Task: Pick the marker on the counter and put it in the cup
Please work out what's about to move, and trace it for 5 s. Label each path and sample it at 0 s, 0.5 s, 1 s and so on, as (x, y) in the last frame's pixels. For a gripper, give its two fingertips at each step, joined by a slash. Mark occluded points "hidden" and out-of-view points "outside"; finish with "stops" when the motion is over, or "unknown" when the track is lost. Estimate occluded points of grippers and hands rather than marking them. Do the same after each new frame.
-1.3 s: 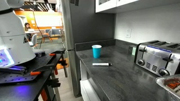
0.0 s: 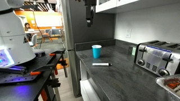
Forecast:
white marker with black cap: (102, 65) (102, 65) (102, 65) (102, 65) (102, 65) (102, 64) (103, 63) (104, 55) (102, 45) (99, 40) (96, 34)
gripper: (90, 27)/(91, 25) (95, 49)/(96, 46) (99, 60)/(100, 56) (102, 64)/(102, 59) (101, 66)/(101, 61) (101, 66)/(100, 63) (102, 65)/(102, 64) (104, 57)/(104, 56) (101, 43)/(100, 42) (96, 34)/(94, 33) (96, 34)/(94, 33)

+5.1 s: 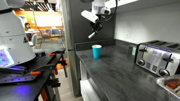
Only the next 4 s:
white marker with black cap: (95, 33) (95, 35) (95, 36) (99, 36) (99, 37) (100, 41) (99, 45) (98, 48) (98, 50)
gripper: (96, 34)/(94, 33) (95, 36)/(94, 35) (95, 38)/(94, 37) (99, 37)/(97, 36) (99, 37)/(97, 37) (100, 40)/(98, 39) (101, 44)/(99, 43) (101, 44)/(97, 43) (103, 39)/(96, 36)

